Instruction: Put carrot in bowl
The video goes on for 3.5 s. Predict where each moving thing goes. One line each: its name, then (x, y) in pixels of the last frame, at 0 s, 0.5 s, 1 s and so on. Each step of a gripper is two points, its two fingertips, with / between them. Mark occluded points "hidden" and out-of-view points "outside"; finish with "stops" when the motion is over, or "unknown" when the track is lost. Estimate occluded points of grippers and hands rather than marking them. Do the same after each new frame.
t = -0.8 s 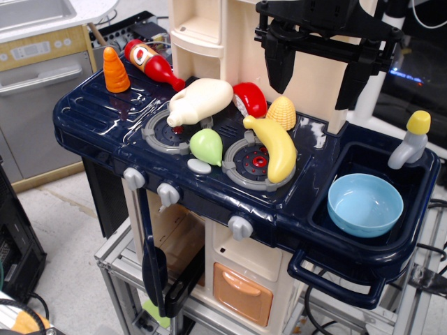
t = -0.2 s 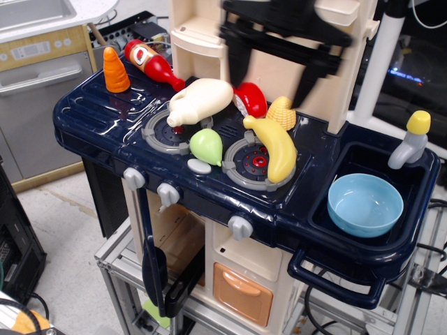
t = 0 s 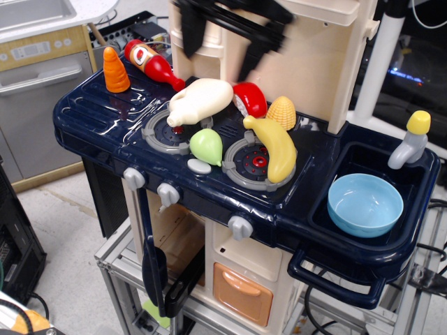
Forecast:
orange toy carrot: (116, 72) (116, 72) (116, 72) (116, 72) (115, 71) (118, 67) (161, 33) (235, 48)
black robot gripper: (189, 57)/(242, 80) (126, 30)/(161, 54) (106, 37)/(137, 59) (101, 47)/(133, 67) (99, 58)/(127, 73) (103, 66)/(123, 75) (142, 36)/(170, 39) (217, 54)/(251, 52)

